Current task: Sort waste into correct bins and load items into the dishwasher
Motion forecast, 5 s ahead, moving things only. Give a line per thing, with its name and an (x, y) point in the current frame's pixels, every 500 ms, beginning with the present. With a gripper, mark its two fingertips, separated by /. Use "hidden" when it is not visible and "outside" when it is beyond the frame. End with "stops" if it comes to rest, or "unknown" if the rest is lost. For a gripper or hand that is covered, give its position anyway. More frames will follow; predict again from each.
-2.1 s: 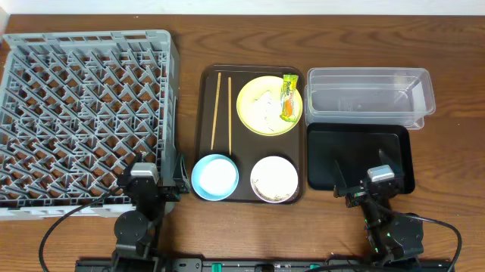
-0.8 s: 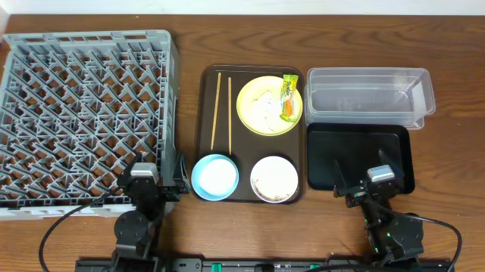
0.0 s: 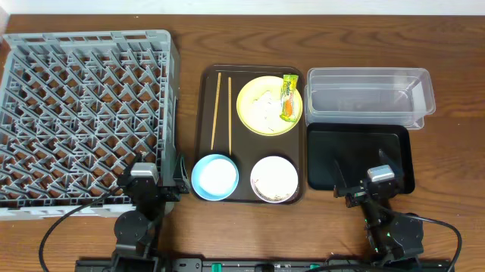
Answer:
left gripper: (139, 154)/(181, 155) (139, 154)/(181, 155) (139, 154)/(181, 155) (139, 154)/(181, 155) (139, 154)/(181, 155) (139, 154)/(181, 155) (141, 146)/(184, 147) (143, 137)/(187, 137) (145, 127)/(190, 127) (147, 131)/(191, 132) (147, 131)/(191, 132)
right gripper: (336, 160)/(380, 150) (336, 160)/(380, 150) (336, 160)/(380, 150) (336, 160)/(380, 150) (336, 160)/(380, 150) (336, 160)/(380, 149) (325, 150)/(364, 137) (312, 138)/(343, 121) (299, 126)/(322, 106) (259, 127)/(268, 97) (261, 117)/(271, 98)

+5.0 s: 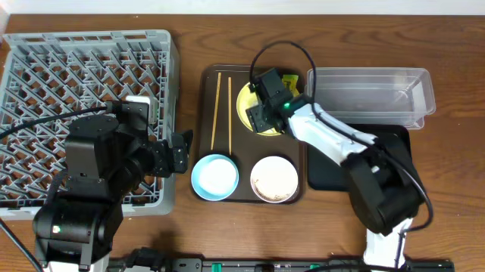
crumpled white napkin: hidden hidden (260, 75) (331, 82) (346, 104) (346, 104) (346, 104) (346, 104) (346, 104) hidden (346, 104)
green and orange snack wrapper: (289, 97) (288, 98) (283, 101) (283, 101) (283, 101) (283, 101) (310, 80) (337, 59) (368, 92) (367, 99) (367, 99)
right gripper: (261, 117)/(271, 98) (265, 106)/(269, 99) (269, 82)/(273, 76) (326, 89)/(331, 76) (309, 109)/(320, 88) (277, 107)/(286, 100) (307, 91)/(313, 86) (336, 76)/(340, 71) (353, 101)/(367, 91) (285, 144)/(288, 117) (255, 175)/(267, 168)

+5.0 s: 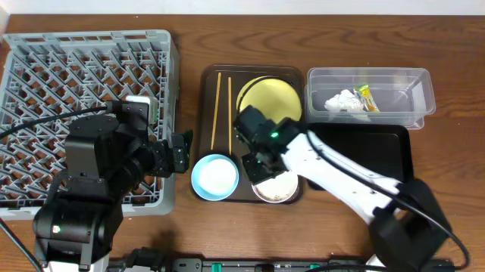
white bowl: (274, 179) (283, 165) (292, 152) (322, 151) (338, 150) (342, 147) (345, 147) (345, 148) (344, 146) (342, 144) (312, 155)
rice and food scraps: (274, 181) (283, 167) (292, 154) (326, 157) (346, 163) (353, 167) (355, 169) (355, 168) (356, 167) stops
right gripper: (255, 175)/(267, 168) (265, 164)/(274, 157) (274, 152)/(281, 146) (310, 147)/(317, 148) (331, 145)/(338, 149) (339, 144)/(344, 148) (341, 144)/(347, 148) (341, 145)/(347, 149) (338, 144)/(345, 148) (336, 143)/(343, 147) (300, 157)/(308, 158)

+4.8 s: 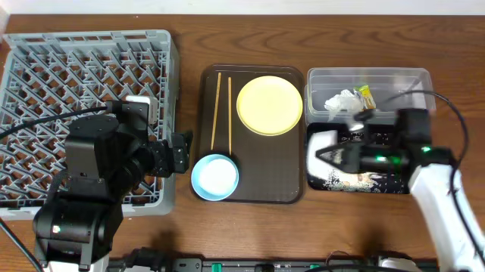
white bowl: (324, 154) (294, 156) (276, 157) (270, 157) stops
white cup: (217, 177) (217, 177) (217, 177) (217, 177) (221, 175) (241, 152) (258, 121) (245, 123) (235, 129) (228, 133) (230, 134)
left gripper: (147, 131)/(191, 132) (147, 131)/(191, 132) (145, 136)/(189, 137) (135, 141)/(179, 141) (121, 143)/(166, 142) (148, 137)/(176, 139) (196, 118)/(196, 125) (211, 119)/(207, 123) (220, 128)/(215, 130) (228, 135)/(222, 135) (228, 134)/(222, 135)
right gripper: (315, 153)/(323, 156) (278, 163)/(285, 160) (254, 163)/(264, 156) (239, 168)/(250, 160) (233, 174)/(242, 170) (256, 146)/(263, 147) (279, 114)/(283, 118) (267, 112)/(272, 116) (256, 116)/(261, 120) (248, 119)/(253, 123) (251, 119)/(255, 123)

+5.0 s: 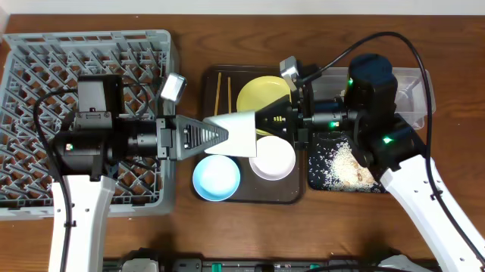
white cup: (230, 134) (186, 152) hidden hidden (135, 187) (143, 186) stops
left gripper: (228, 134)/(222, 135) (190, 147)/(186, 157) (152, 153)/(149, 174) (154, 156)/(129, 165) (150, 180)/(121, 186) (154, 169)/(121, 176) (160, 135)/(131, 140) (171, 138)/(151, 146) (182, 141)/(171, 151) stops
right gripper: (251, 119)/(255, 123) (267, 126)/(275, 131) (266, 150)/(279, 144) (256, 160)/(273, 147) (256, 160)/(273, 147) (256, 160)/(273, 147) (260, 157)/(275, 145) (260, 154)/(274, 143) (259, 151)/(273, 141) (236, 166)/(252, 179) (279, 131)/(309, 121)

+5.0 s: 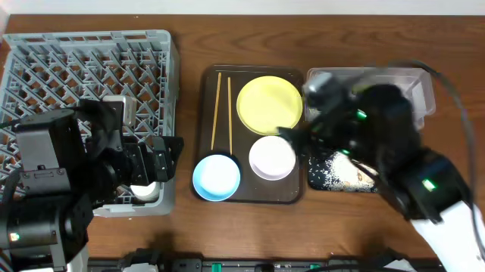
wooden chopstick: (230, 116) (230, 116) (230, 116) (230, 116) (230, 116) (230, 116) (230, 116) (230, 116) (230, 116) (227, 114) (189, 85)
left gripper: (182, 141)/(171, 151) (182, 141)/(171, 151) (182, 141)/(171, 151) (182, 141)/(171, 151) (182, 141)/(171, 151) (216, 131)/(198, 137) (250, 134)/(220, 131) (248, 129)/(224, 125) (237, 120)/(224, 119) (230, 119)/(225, 118) (190, 99)/(185, 98)
right gripper: (279, 131)/(309, 121) (334, 136)/(371, 130) (344, 153)/(390, 144) (343, 158)/(388, 150) stops

